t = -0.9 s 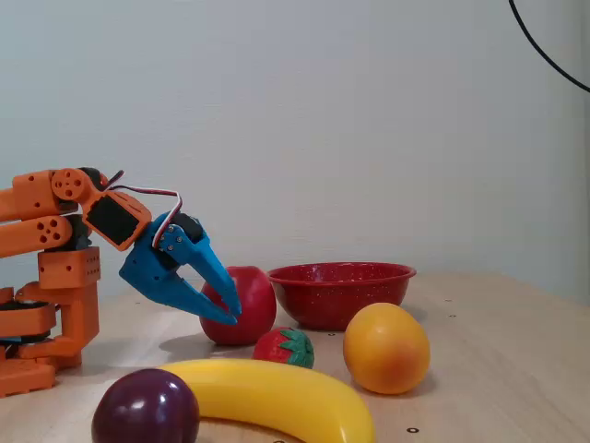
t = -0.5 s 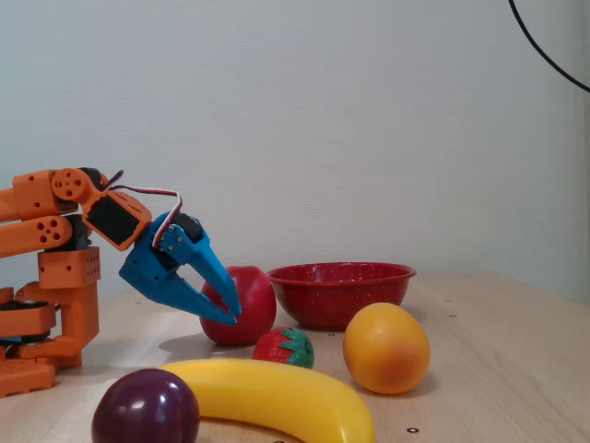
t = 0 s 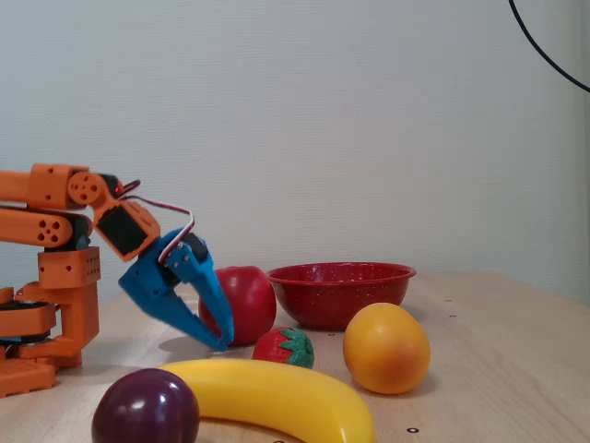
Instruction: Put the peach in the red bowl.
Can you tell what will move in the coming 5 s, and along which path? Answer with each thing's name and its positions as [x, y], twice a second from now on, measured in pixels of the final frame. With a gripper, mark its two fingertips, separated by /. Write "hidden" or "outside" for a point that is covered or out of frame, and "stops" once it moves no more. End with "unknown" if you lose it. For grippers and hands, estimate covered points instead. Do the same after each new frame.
blue two-finger gripper: [225, 349]/[230, 341] [271, 277]/[289, 265] [291, 255]/[353, 231] [312, 296]/[395, 265] [332, 337]/[437, 300] [352, 378]/[478, 335] [350, 381]/[473, 345] [352, 385]/[473, 350] [353, 383]/[460, 358] stops

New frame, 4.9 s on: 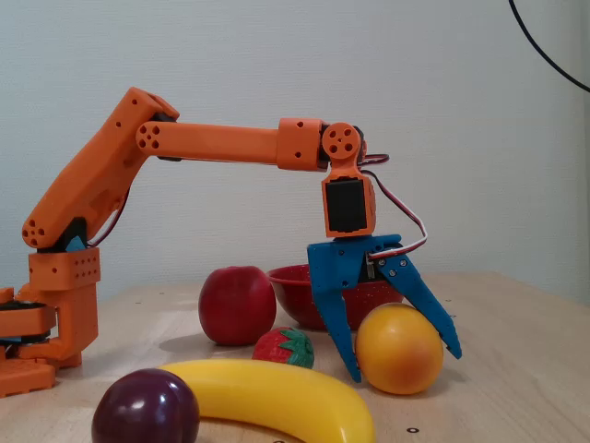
yellow-orange peach: [399, 349] [385, 346] [381, 296] [359, 163] [310, 122] [321, 177] [339, 240] [339, 277] [319, 286] [324, 291] [332, 293]
blue two-finger gripper: [359, 381]/[459, 357] [342, 376]/[444, 359] [340, 329]/[441, 305] [335, 204]/[410, 154] [298, 159]/[344, 108] [308, 210]/[352, 167] [319, 256]/[365, 217] [320, 261]/[359, 228] [324, 235]/[340, 221] [288, 243]/[295, 235] [256, 287]/[261, 279]

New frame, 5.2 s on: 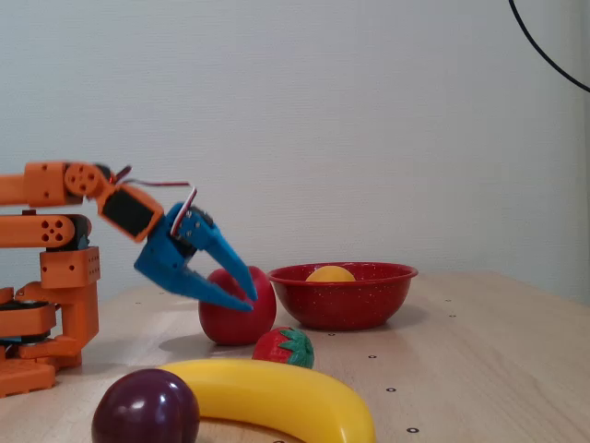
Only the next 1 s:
blue two-finger gripper: [252, 309]/[256, 300] [249, 305]/[253, 295] [235, 322]/[240, 313]

